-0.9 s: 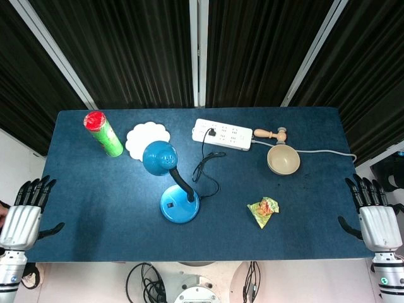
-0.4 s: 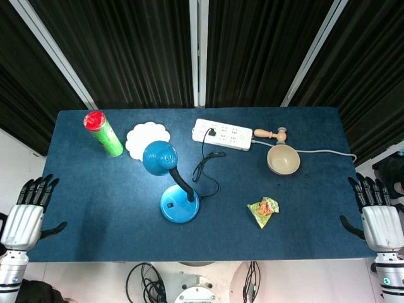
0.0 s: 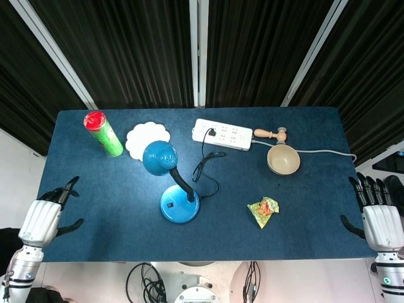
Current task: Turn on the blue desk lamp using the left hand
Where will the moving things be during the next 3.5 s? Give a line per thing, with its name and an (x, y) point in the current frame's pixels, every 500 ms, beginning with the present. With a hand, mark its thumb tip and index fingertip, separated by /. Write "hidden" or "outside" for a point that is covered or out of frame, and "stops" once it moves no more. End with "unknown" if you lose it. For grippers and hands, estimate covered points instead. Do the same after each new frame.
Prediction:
left robot hand: (83, 220)/(79, 177) (130, 222)/(141, 199) (147, 224)/(160, 204) (155, 224)/(170, 205) (157, 223)/(171, 205) (158, 222)/(172, 205) stops
right robot hand: (342, 215)/(349, 177) (345, 215)/(354, 176) (347, 215)/(357, 176) (349, 214)/(360, 175) (352, 214)/(364, 175) (354, 214)/(366, 175) stops

